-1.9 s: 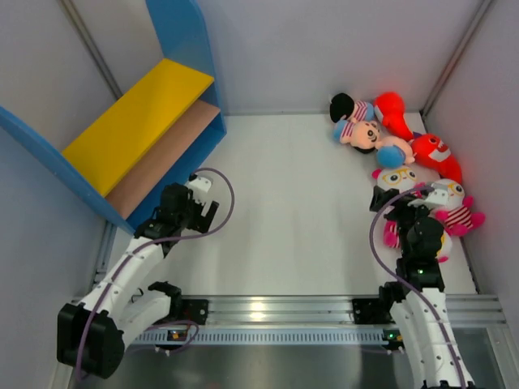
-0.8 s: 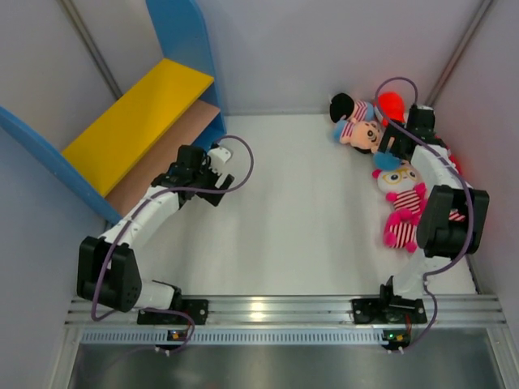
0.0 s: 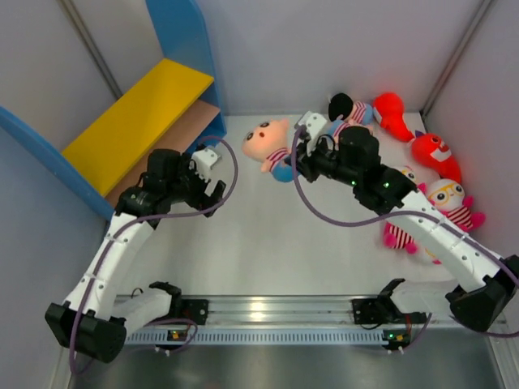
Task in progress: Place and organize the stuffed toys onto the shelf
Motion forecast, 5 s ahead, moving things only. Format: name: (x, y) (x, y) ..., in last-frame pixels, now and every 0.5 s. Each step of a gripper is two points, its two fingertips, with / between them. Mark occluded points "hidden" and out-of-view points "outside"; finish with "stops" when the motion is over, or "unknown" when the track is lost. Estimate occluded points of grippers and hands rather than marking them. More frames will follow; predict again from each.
boy doll with blue shorts: (270, 149) (242, 174) (226, 175) (225, 169) (217, 157) (194, 93) (184, 77) (178, 70) (175, 68) stops
boy doll with blue shorts: (352, 136) (352, 136) (352, 136) (352, 136) (352, 136) (352, 136) (352, 136) (352, 136) (352, 136) (349, 135) (301, 163)
robot's left gripper: (201, 183)/(223, 202) (191, 171)/(216, 190) (201, 174)/(217, 187) (206, 176)/(223, 190) (212, 174)/(213, 174) (190, 101)/(190, 101) (178, 82)/(178, 82) (163, 74)/(180, 82) (163, 82)/(189, 94) (185, 108)/(210, 125) (215, 186)/(231, 210)
robot's right gripper: (286, 158)/(287, 157) (246, 190)/(247, 189) (241, 183)/(242, 182) (235, 176)/(236, 175) (227, 178)/(239, 166) (281, 156)/(304, 143) (295, 171)/(320, 156) (307, 171)/(333, 161) (356, 140)/(379, 152) (355, 133)/(362, 137) (326, 151)/(327, 151)

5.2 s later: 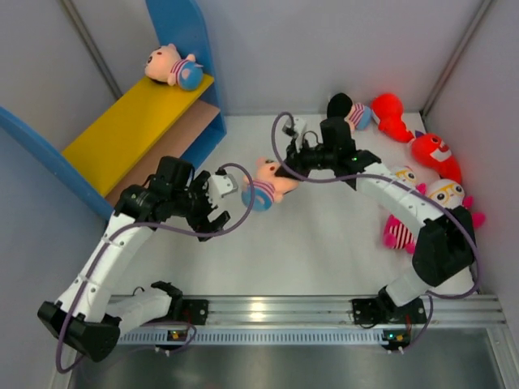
boy doll with blue shorts: (270, 183) (237, 216) (230, 211) (223, 200) (208, 166) (167, 97) (148, 99) (147, 97) (147, 96) (144, 95) (143, 95)
boy doll with blue shorts: (349, 113) (349, 113) (349, 113) (349, 113) (349, 113) (349, 113) (349, 113) (348, 113) (346, 112) (345, 114) (307, 126)
robot's left gripper: (210, 204)/(223, 231) (210, 212)/(219, 245) (217, 225)/(217, 225) (214, 213)/(214, 213) (207, 187)/(207, 187) (170, 110)/(170, 110) (150, 112)/(150, 112) (139, 105)/(162, 114) (139, 106)/(165, 115) (141, 128)/(167, 138) (152, 157)/(177, 168)
robot's right gripper: (278, 171)/(279, 170) (239, 202)/(239, 200) (226, 196)/(226, 195) (224, 184)/(238, 165) (294, 143)/(318, 131) (303, 155)/(328, 144) (334, 119)/(359, 121) (351, 111)/(366, 125) (356, 103)/(368, 118) (358, 117)/(359, 118) (322, 104)/(324, 104)

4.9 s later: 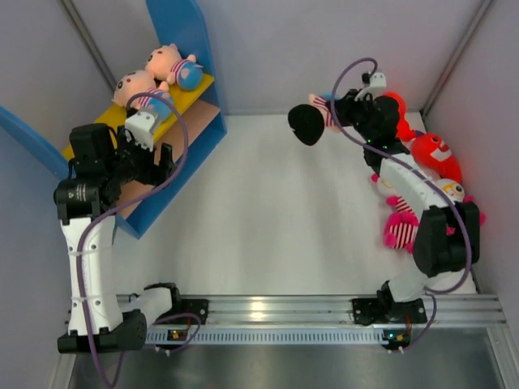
boy doll with blue shorts: (315, 118) (247, 176) (237, 188) (235, 186) (171, 153) (133, 135) (106, 124) (107, 125) (108, 127) (108, 128) (107, 136)
robot's left gripper: (152, 156)/(177, 168) (180, 160)/(201, 173) (222, 171)/(233, 188) (228, 178)/(228, 178) (184, 150)/(184, 150) (133, 127)/(134, 128) (109, 125)/(110, 126) (108, 127)/(108, 130) (108, 129)/(109, 133) (109, 125)/(110, 139) (106, 121)/(108, 152)
robot's right gripper: (328, 104)/(330, 104) (252, 156)/(254, 154) (234, 173)/(235, 170) (233, 172)/(234, 169) (254, 201)/(267, 169) (269, 205)/(285, 176) (280, 201)/(296, 173) (286, 198)/(304, 171) stops

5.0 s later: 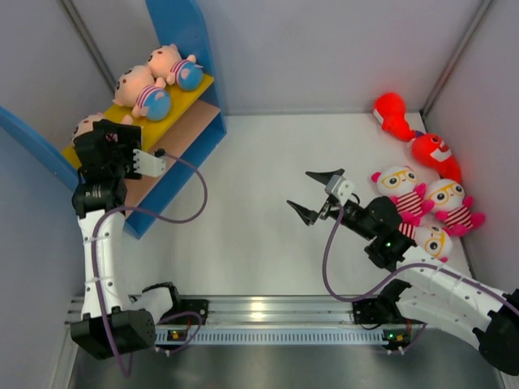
red shark plush: (393, 116) (393, 116) (393, 116) (393, 116) (393, 116) (393, 116) (392, 115) (381, 111) (330, 115) (236, 141) (211, 168)
robot's left gripper: (106, 121)/(108, 152) (111, 126)/(128, 157) (137, 162)/(156, 175) (161, 188)/(174, 198) (177, 199)/(189, 208) (186, 199)/(198, 208) (187, 200)/(199, 209) (185, 192)/(198, 201) (183, 191)/(198, 206) (166, 178)/(188, 202) (166, 179)/(181, 211)
robot's right gripper: (288, 198)/(306, 172) (288, 199)/(305, 172) (287, 199)/(305, 173) (292, 181)/(313, 162) (364, 139)/(391, 143) (408, 108)/(432, 115) (387, 127)/(409, 132) (384, 125)/(385, 126) (337, 104)/(338, 104) (246, 153)/(246, 153) (225, 179)/(226, 178)

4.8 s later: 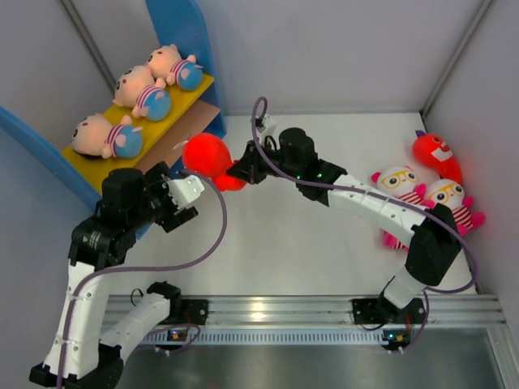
red shark plush: (212, 161) (207, 180) (216, 194) (223, 208) (222, 210) (219, 204) (207, 171) (202, 163) (212, 160) (221, 154) (221, 151)
robot's left gripper: (166, 179)/(185, 208) (174, 166)/(184, 199) (193, 188)/(194, 192) (200, 215)/(202, 218) (199, 220)/(201, 223) (199, 217)/(202, 220) (165, 176)/(190, 200) (156, 176)/(181, 199) (175, 172)/(194, 199) (199, 158)/(212, 188) (199, 150)/(212, 182)
robot's right gripper: (227, 172)/(228, 171) (219, 189)/(219, 188) (221, 199)/(222, 196) (231, 217)/(240, 189) (232, 232)/(237, 205) (240, 231)/(242, 226) (219, 195)/(220, 194) (204, 179)/(205, 179) (211, 175)/(211, 175) (216, 176)/(216, 176) (216, 175)/(216, 175)

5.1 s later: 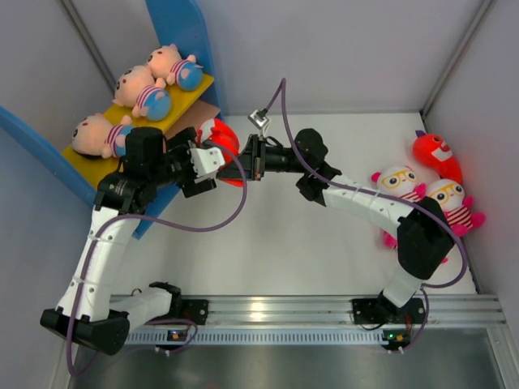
red shark plush: (221, 151) (218, 158) (216, 158) (206, 170) (192, 180) (182, 172) (188, 153) (191, 143) (191, 137) stops
robot's left gripper: (197, 145)/(210, 177) (198, 142)/(210, 176) (214, 159)/(214, 160) (197, 161)/(197, 162) (182, 194)/(182, 194) (181, 166)/(180, 167) (191, 142)/(191, 143) (191, 131)/(191, 132) (187, 127)/(187, 128) stops
robot's right gripper: (216, 176)/(216, 176) (216, 177)/(216, 177) (216, 178)/(217, 178) (264, 170)/(280, 162) (244, 160)/(256, 156) (233, 177)/(245, 171) (230, 172)/(241, 170) (257, 166)/(269, 166) (241, 189)/(254, 186) (222, 183)/(243, 172) (196, 170)/(217, 159)

